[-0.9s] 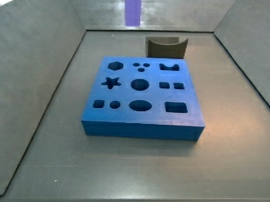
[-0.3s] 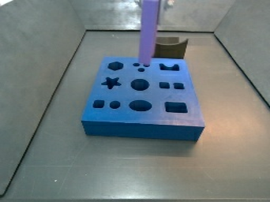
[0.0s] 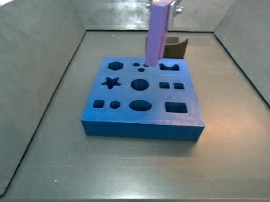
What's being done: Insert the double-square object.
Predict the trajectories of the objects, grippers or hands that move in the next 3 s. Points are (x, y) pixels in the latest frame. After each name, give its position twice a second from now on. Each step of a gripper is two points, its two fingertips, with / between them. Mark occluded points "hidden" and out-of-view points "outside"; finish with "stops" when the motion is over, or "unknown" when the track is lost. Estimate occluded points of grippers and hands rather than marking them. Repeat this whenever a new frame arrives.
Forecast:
purple double-square peg: (158, 32) (158, 30) (168, 31) (169, 41) (171, 51) (174, 60) (176, 68)
gripper: (171, 27)/(151, 24) (173, 26)/(157, 21) (184, 29)/(171, 22) (181, 42)/(175, 33) (184, 58)/(181, 48) (189, 67)/(187, 57) (187, 73)/(185, 63)

